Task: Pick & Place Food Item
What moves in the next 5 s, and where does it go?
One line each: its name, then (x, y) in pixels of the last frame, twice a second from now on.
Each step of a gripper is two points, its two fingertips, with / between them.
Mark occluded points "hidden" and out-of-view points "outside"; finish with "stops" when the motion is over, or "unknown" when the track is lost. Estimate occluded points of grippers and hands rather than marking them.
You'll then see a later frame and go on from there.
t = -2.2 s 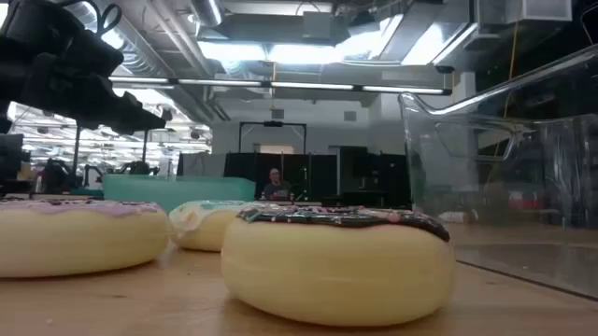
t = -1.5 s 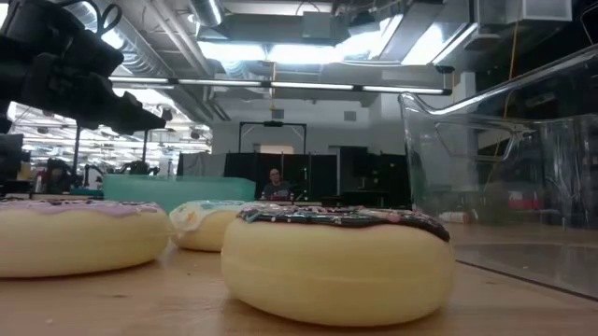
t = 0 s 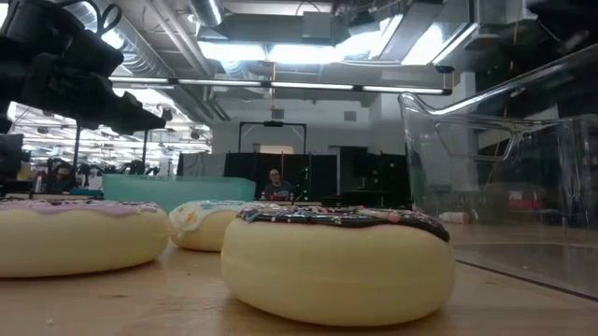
robot's left gripper: (165, 128)/(156, 123) (170, 123)/(163, 119) (175, 68)/(177, 53) outside (188, 1)/outside (252, 62)/(255, 55) (315, 111)/(318, 103) (317, 165)/(324, 157) (319, 197)/(327, 189) (327, 223)/(336, 214) (340, 225)/(347, 217)
robot's right gripper: (525, 3)/(494, 39) (476, 28)/(470, 58) outside/(455, 16) outside/(438, 6) (397, 30)/(410, 37) (381, 19)/(390, 27) (390, 5)/(399, 14) (381, 22)/(389, 31) (379, 18)/(387, 27) (376, 13)/(384, 22) (375, 12)/(384, 22)

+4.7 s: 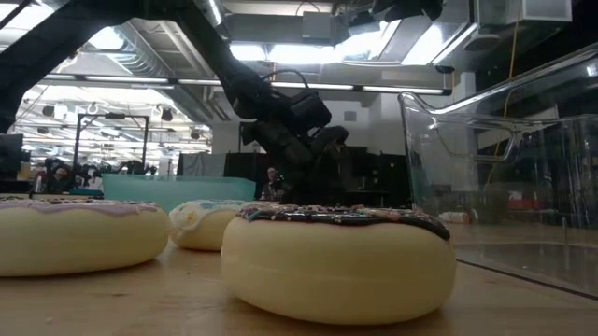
red snack packet: hidden (392, 216) (395, 214) (409, 216) (417, 217) (417, 217) (417, 217) (417, 217) (417, 217) (410, 209) (396, 189)
robot's left gripper: (341, 218)/(351, 207) (343, 228)/(345, 227) (358, 214)/(358, 214) (372, 180)/(372, 180) (363, 136)/(364, 135) (323, 187)/(338, 167) (305, 223)/(323, 207) (317, 226)/(336, 209) (327, 227)/(344, 210) (344, 216)/(344, 216) (375, 162)/(375, 161)
robot's right gripper: (376, 13)/(384, 22) (375, 12)/(384, 21) (375, 12)/(383, 21) (374, 10)/(383, 20) (370, 1)/(379, 11) outside/(377, 10) stops

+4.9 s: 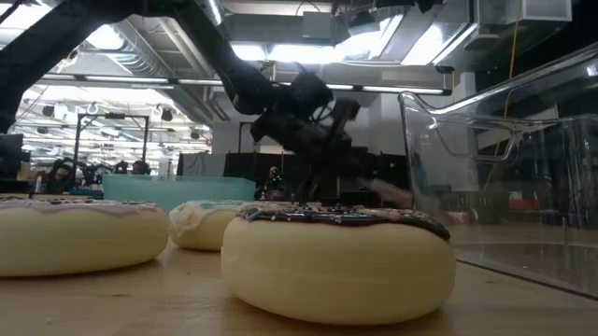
red snack packet: (401, 199) (378, 147) (335, 113) (253, 120) (186, 144) (173, 162) (171, 177) (180, 183) hidden hidden hidden
robot's left gripper: (373, 177)/(373, 177) (362, 113)/(362, 113) (298, 94)/(298, 94) (218, 85)/(218, 85) (162, 108)/(162, 108) (155, 122)/(155, 122) (147, 151)/(147, 151) (166, 161)/(166, 160) (164, 160)/(166, 157) (252, 53)/(257, 42) outside
robot's right gripper: outside/(375, 7) outside/(374, 2) outside outside outside outside outside outside outside outside outside

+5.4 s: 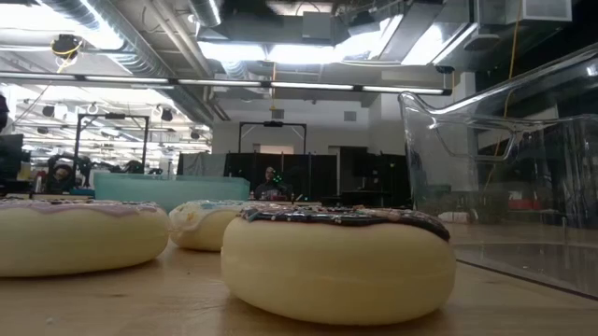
white-frosted toy donut: (223, 226) (223, 226) (223, 226) (223, 222) (223, 219) (269, 206) (306, 91) (299, 3) (311, 1) (318, 0) (318, 0)
robot's left gripper: (285, 30)/(295, 15) (295, 84)/(302, 69) (254, 140)/(248, 123) (200, 203)/(212, 198) (181, 238)/(195, 235) (249, 211)/(250, 211) (296, 91)/(296, 91) (292, 6)/(293, 6) (306, 3)/(306, 3) (313, 1)/(313, 0) outside

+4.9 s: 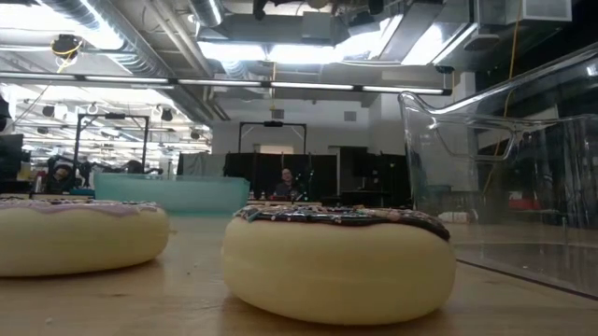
white-frosted toy donut: (318, 0) hidden (350, 10) (417, 67) (449, 126) (463, 153) (473, 173) (479, 183) (479, 185) (473, 188) (468, 191)
robot's left gripper: outside outside (274, 14)/(283, 8) (270, 26)/(278, 21) (271, 26)/(279, 21) (272, 27)/(279, 21) (271, 29)/(279, 23) stops
robot's right gripper: outside outside outside (416, 61)/(416, 61) (441, 119)/(442, 119) (461, 162)/(462, 162) (469, 173)/(470, 173) (476, 183)/(477, 183) (472, 182)/(473, 182) (466, 183)/(479, 181) (465, 183)/(479, 181)

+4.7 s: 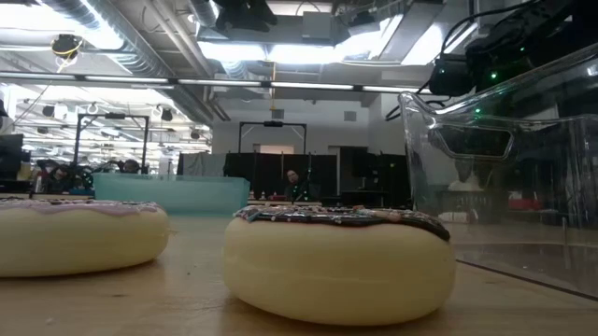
robot's left gripper: (270, 32)/(278, 26) (270, 32)/(278, 26) (270, 32)/(278, 26) (268, 36)/(276, 30) (268, 36)/(276, 30) (266, 41)/(274, 35) stops
robot's right gripper: (465, 183)/(480, 181) (462, 184)/(476, 183) (443, 167)/(456, 169) (447, 172)/(460, 175) (460, 193)/(465, 193) (491, 211)/(494, 211) (471, 175)/(473, 176) (477, 200)/(477, 200) (511, 214)/(511, 214) (497, 190)/(497, 190) (391, 122)/(392, 124)

